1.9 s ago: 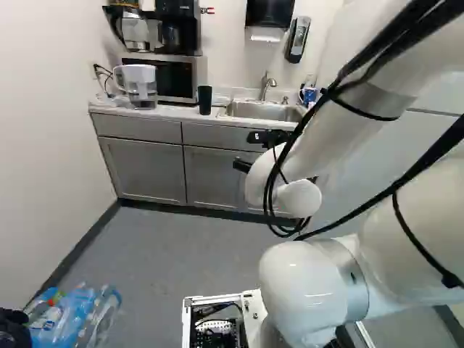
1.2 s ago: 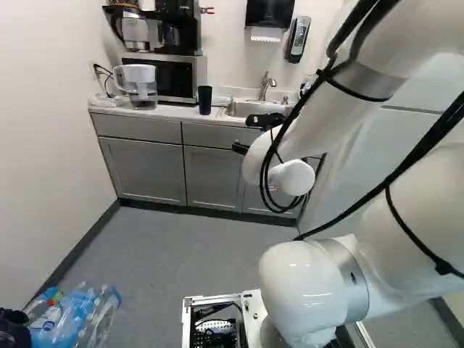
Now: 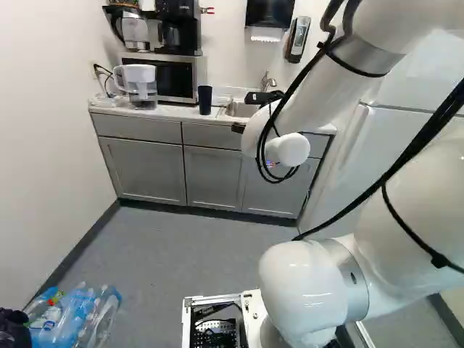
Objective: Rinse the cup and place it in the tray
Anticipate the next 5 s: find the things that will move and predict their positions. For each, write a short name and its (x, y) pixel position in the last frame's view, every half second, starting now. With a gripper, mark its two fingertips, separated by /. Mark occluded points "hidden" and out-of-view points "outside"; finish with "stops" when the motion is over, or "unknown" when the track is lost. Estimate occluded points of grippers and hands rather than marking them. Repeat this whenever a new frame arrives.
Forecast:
black robot gripper: (233, 127)/(270, 131) (233, 121)/(270, 125) (233, 116)/(270, 119) (233, 109)/(270, 113) (233, 103)/(271, 107) (233, 96)/(271, 100) (233, 90)/(272, 94) (233, 85)/(273, 88) stops

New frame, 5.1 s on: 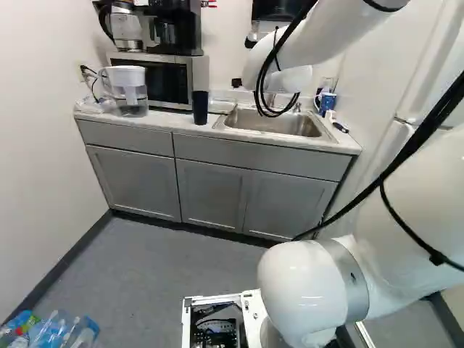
dark plastic cup: (200, 107) (209, 111) (200, 114) (193, 118) stops
black robot gripper: (233, 83)/(273, 86) (233, 83)/(273, 86) (233, 83)/(273, 86) (233, 82)/(273, 86) (234, 82)/(273, 86) (237, 82)/(275, 85) (244, 81)/(279, 85) (251, 80)/(283, 83) (256, 80)/(286, 83) (259, 80)/(287, 83) (261, 80)/(289, 83)

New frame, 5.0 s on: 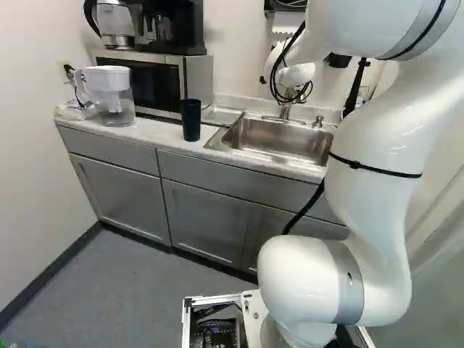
black robot gripper: (261, 80)/(289, 83) (261, 80)/(289, 83) (262, 78)/(289, 80) (262, 76)/(289, 79) (260, 76)/(288, 79) (254, 76)/(283, 79) (250, 79)/(280, 82) (249, 87)/(280, 90) (251, 94)/(283, 97) (258, 102)/(290, 105) (265, 110)/(297, 113)

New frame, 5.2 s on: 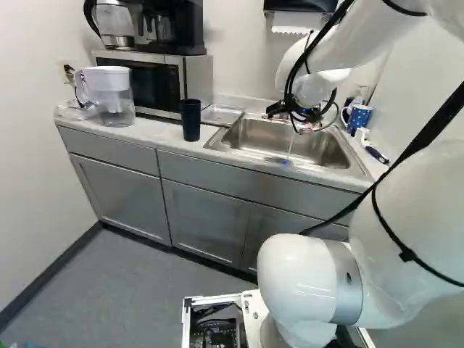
black robot gripper: (268, 113)/(300, 116) (269, 113)/(301, 116) (268, 113)/(300, 116) (256, 113)/(289, 116) (245, 113)/(278, 115) (233, 114)/(266, 115) (221, 115)/(254, 116) (208, 116)/(242, 116) (196, 118)/(229, 116) (183, 118)/(216, 116) (173, 119)/(207, 115)

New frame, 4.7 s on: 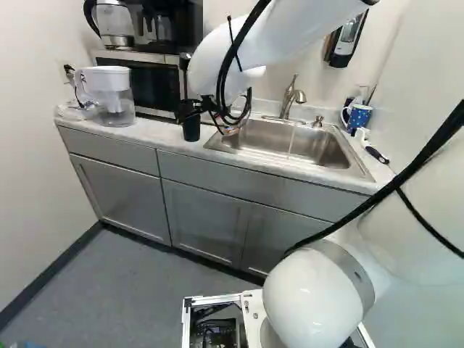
black robot gripper: (178, 118)/(211, 115) (170, 119)/(204, 115) (170, 120)/(203, 116) (169, 121)/(202, 117) (169, 122)/(201, 118) (168, 124)/(200, 120) (168, 121)/(200, 118) (168, 117)/(200, 116) stops

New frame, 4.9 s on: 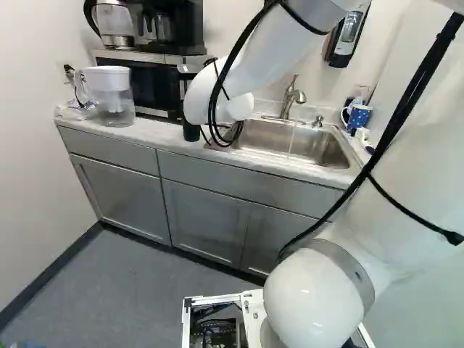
dark plastic cup: (191, 120) (191, 120) (191, 120) (190, 119) (198, 110) (206, 101) (217, 95) (228, 95) (240, 95) (250, 100) (259, 109)
black robot gripper: (170, 115)/(202, 115) (170, 116)/(202, 116) (172, 120)/(202, 120) (179, 120)/(199, 120) (187, 109)/(207, 110) (196, 100)/(216, 100) (207, 95)/(227, 96) (218, 95)/(238, 96) (230, 95)/(249, 96) (240, 100)/(260, 101) (249, 108)/(268, 110)

